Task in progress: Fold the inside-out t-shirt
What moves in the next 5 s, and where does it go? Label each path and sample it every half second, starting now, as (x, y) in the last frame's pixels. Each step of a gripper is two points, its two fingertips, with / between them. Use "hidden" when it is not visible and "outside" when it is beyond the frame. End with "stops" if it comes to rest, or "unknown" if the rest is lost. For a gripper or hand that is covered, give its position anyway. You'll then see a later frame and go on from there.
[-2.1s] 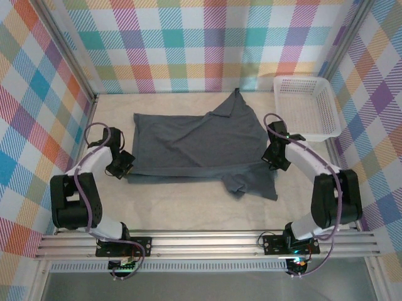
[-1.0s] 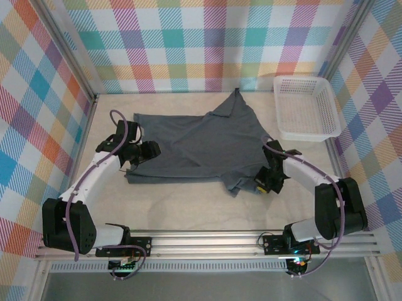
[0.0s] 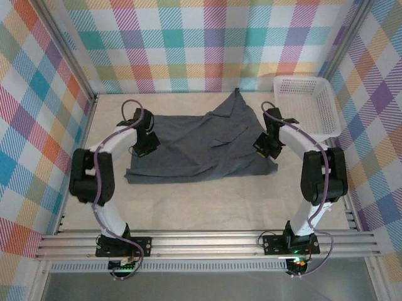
dark grey t-shirt: (204, 142) (205, 156) (205, 170) stops
robot's left gripper: (152, 150)/(152, 150) (149, 162)/(149, 162) (141, 174)/(150, 167) (144, 145)/(155, 139) (143, 147)/(155, 141) (143, 147)/(154, 141) (143, 147)/(155, 142) (143, 150)/(154, 145) (143, 153)/(154, 147) stops
robot's right gripper: (262, 154)/(262, 154) (267, 174)/(267, 174) (261, 165)/(265, 168) (229, 136)/(235, 139) (226, 134)/(229, 136) (227, 138)/(233, 141) (226, 138)/(231, 140) (224, 129)/(224, 129) (230, 108)/(240, 112) (249, 121)/(260, 124) (242, 128)/(251, 129)

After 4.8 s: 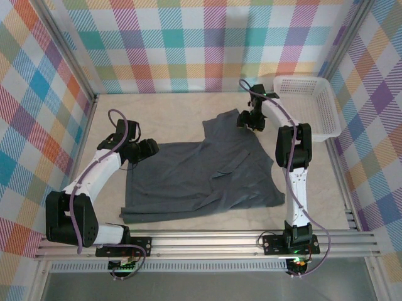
dark grey t-shirt: (205, 172) (205, 172) (205, 172) (205, 172) (206, 172) (207, 172) (207, 172) (207, 172) (208, 171) (205, 174) (206, 180)
robot's left gripper: (144, 155)/(155, 149) (133, 147)/(142, 139) (127, 145)/(135, 137) (131, 142)/(132, 141) (125, 139)/(125, 139) (126, 142)/(133, 133) (131, 143)/(137, 137) (135, 143)/(137, 141) (133, 142)/(133, 141) (125, 146)/(126, 145) (123, 159)/(123, 159)
robot's right gripper: (241, 127)/(253, 129) (247, 129)/(247, 129) (248, 126)/(248, 126) (248, 126)/(248, 126) (252, 126)/(252, 126) (254, 128)/(254, 128) (254, 128)/(254, 128) (254, 128)/(254, 128) (257, 128)/(257, 128) (261, 133)/(261, 133) (264, 139)/(264, 139)

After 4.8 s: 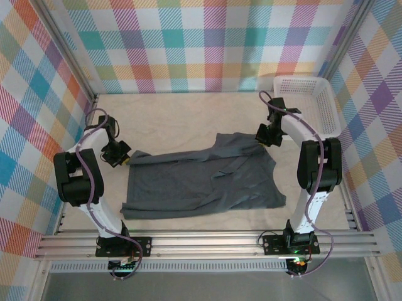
dark grey t-shirt: (207, 179) (206, 182) (205, 185) stops
robot's left gripper: (125, 162)/(125, 162) (123, 172)/(123, 172) (118, 172)/(126, 166) (121, 165)/(132, 157) (122, 168)/(133, 161) (123, 168)/(133, 160) (123, 169)/(133, 162) (123, 169)/(133, 162) (126, 166)/(137, 159) (144, 160)/(157, 152) (143, 162)/(157, 154)
robot's right gripper: (262, 143)/(262, 143) (268, 159)/(268, 159) (266, 147)/(274, 151) (255, 137)/(266, 142) (254, 139)/(266, 143) (252, 135)/(267, 137) (252, 147)/(258, 148) (257, 140)/(257, 140) (254, 166)/(266, 171) (233, 162)/(241, 163) (228, 181)/(228, 181)

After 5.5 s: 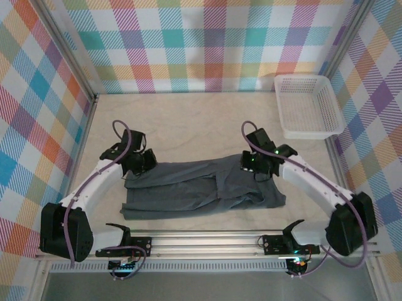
dark grey t-shirt: (203, 187) (202, 182) (192, 163) (168, 166) (168, 166) (168, 166) (168, 166) (168, 166) (168, 165) (175, 169) (179, 154)
robot's left gripper: (153, 164)/(154, 163) (158, 175)/(158, 175) (166, 124)/(166, 124) (171, 116)/(175, 111) (145, 148)/(154, 140) (143, 201)/(154, 190) (145, 205)/(157, 193) (146, 207)/(159, 196) (152, 204)/(157, 200) (159, 201)/(159, 201) (165, 177)/(165, 177)
robot's right gripper: (244, 164)/(247, 165) (256, 172)/(256, 172) (233, 174)/(233, 174) (187, 194)/(192, 194) (202, 191)/(211, 192) (199, 193)/(199, 193) (198, 191)/(198, 191) (198, 192)/(198, 192) (199, 192)/(199, 192) (206, 191)/(206, 191) (205, 159)/(205, 159)

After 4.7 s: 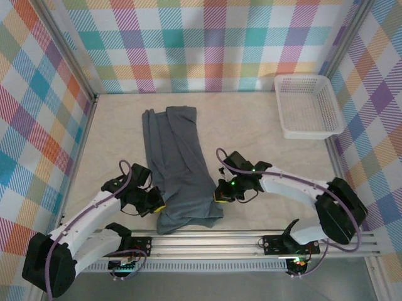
dark grey t-shirt: (180, 172) (178, 142) (176, 135) (177, 137) (183, 150) (189, 162) (194, 171) (195, 175) (195, 175) (194, 173) (194, 171)
robot's left gripper: (163, 206)/(163, 206) (159, 143)/(160, 143) (145, 131)/(152, 120) (150, 161)/(157, 152) (155, 160)/(155, 160) (158, 188)/(158, 188) (157, 184)/(165, 177) (172, 178)/(178, 173) (167, 167)/(168, 167) (166, 139)/(170, 135) (162, 149)/(162, 149)
robot's right gripper: (216, 199)/(216, 199) (202, 127)/(202, 127) (193, 104)/(204, 108) (205, 140)/(214, 143) (199, 144)/(200, 145) (218, 170)/(218, 170) (221, 162)/(232, 165) (220, 161)/(221, 161) (217, 156)/(218, 156) (212, 134)/(219, 138) (221, 153)/(222, 154)

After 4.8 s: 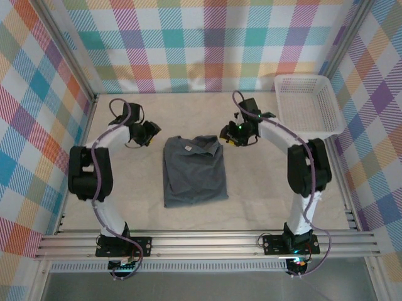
dark grey t-shirt: (194, 171) (194, 171) (194, 171) (194, 171) (195, 171) (195, 171) (195, 164) (194, 147) (192, 141) (193, 148) (194, 155)
robot's left gripper: (154, 139)/(159, 132) (171, 162)/(172, 162) (156, 140)/(164, 132) (162, 149)/(172, 141) (169, 147)/(172, 144) (174, 147)/(174, 147) (175, 146)/(175, 146) (162, 95)/(162, 95) (168, 172)/(169, 172) (163, 145)/(164, 145) (159, 148)/(168, 144)
robot's right gripper: (221, 138)/(226, 142) (213, 153)/(214, 153) (209, 125)/(214, 128) (218, 139)/(229, 143) (213, 142)/(219, 145) (212, 143)/(223, 147) (217, 148)/(217, 148) (217, 96)/(217, 96) (222, 167)/(222, 167) (219, 139)/(219, 139) (217, 139)/(225, 141)

